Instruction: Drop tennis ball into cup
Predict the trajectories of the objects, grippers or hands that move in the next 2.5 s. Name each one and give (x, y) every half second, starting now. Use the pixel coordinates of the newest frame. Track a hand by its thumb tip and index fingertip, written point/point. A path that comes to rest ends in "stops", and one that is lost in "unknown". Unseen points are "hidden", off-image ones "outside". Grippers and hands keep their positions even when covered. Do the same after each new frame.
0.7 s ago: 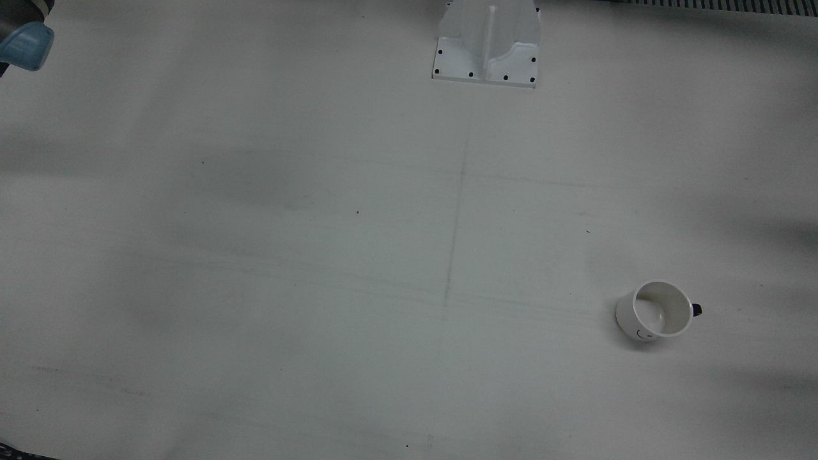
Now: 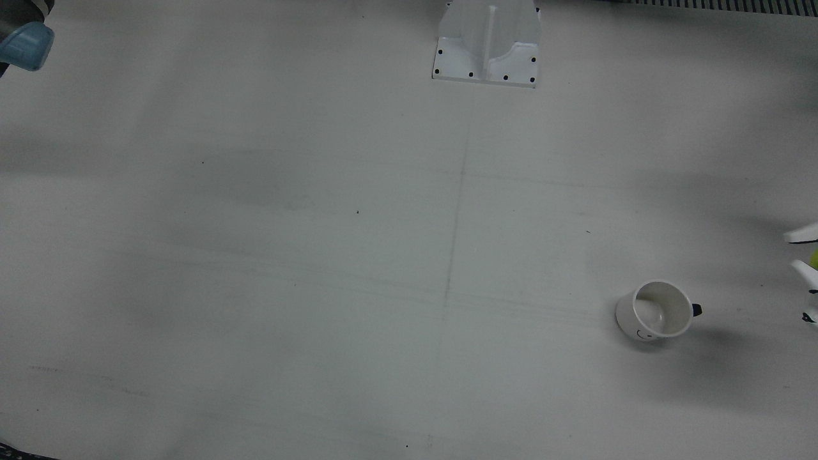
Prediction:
yellow tennis ball: (817, 261) (784, 254) (768, 258) (755, 263) (726, 276) (658, 304)
white five-fingered robot hand: (786, 238)/(794, 263) (734, 225)/(735, 249) (717, 229)/(711, 260) (707, 236)/(693, 275) (701, 241)/(685, 302) (704, 245)/(697, 351)

